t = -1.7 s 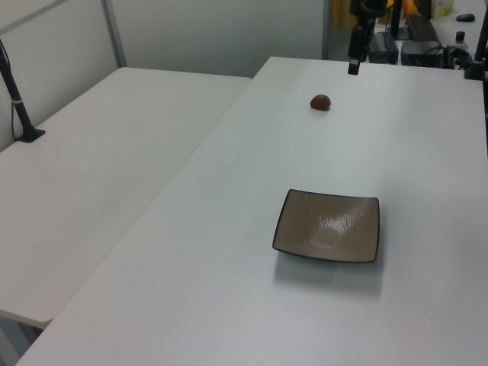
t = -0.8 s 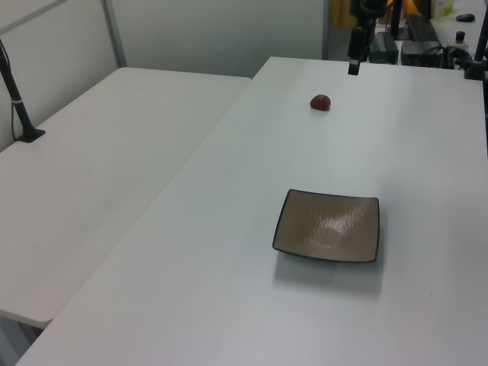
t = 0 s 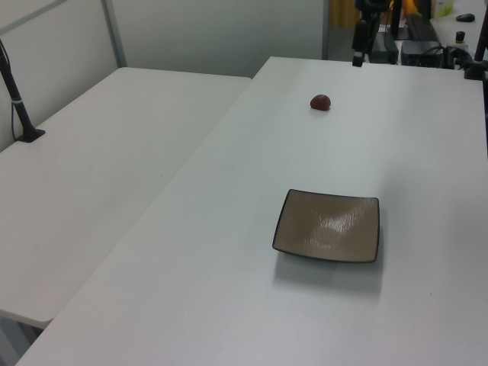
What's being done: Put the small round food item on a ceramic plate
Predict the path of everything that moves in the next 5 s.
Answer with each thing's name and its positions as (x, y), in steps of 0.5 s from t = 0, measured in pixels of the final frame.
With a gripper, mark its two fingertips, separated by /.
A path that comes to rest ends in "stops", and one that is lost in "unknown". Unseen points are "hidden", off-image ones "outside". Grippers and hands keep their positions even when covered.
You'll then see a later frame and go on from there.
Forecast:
small round brown food item: (320, 102) (320, 102) (320, 102) (320, 102) (320, 102) (320, 102) (320, 103) (320, 98) (321, 78) (330, 65) (341, 77)
gripper: (366, 55)/(357, 67) (356, 49)/(342, 60) (343, 43)/(325, 52) (333, 60)/(314, 70) (327, 81)/(311, 93) (327, 91)/(313, 105) (323, 101)/(316, 108) (320, 102)/(318, 104) (321, 79)/(319, 81) (328, 61)/(327, 63) (343, 76)/(342, 78)

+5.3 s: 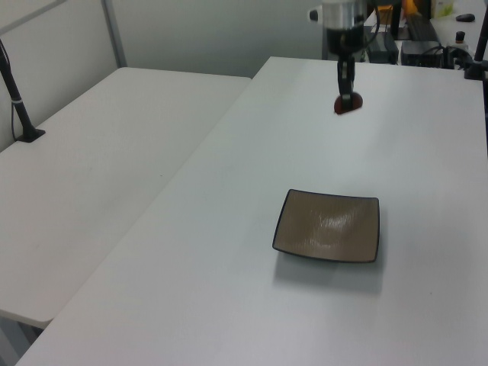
small round brown food item: (348, 103) (355, 147) (341, 187) (327, 212) (320, 223) (322, 226) stops
gripper: (347, 105)/(347, 107) (355, 150)/(355, 152) (341, 192)/(340, 195) (326, 219)/(325, 222) (319, 227)/(317, 233) (321, 216)/(317, 238) (325, 199)/(320, 220) (357, 117)/(349, 136) (379, 62)/(367, 76) (362, 61)/(355, 76) (360, 62)/(353, 77)

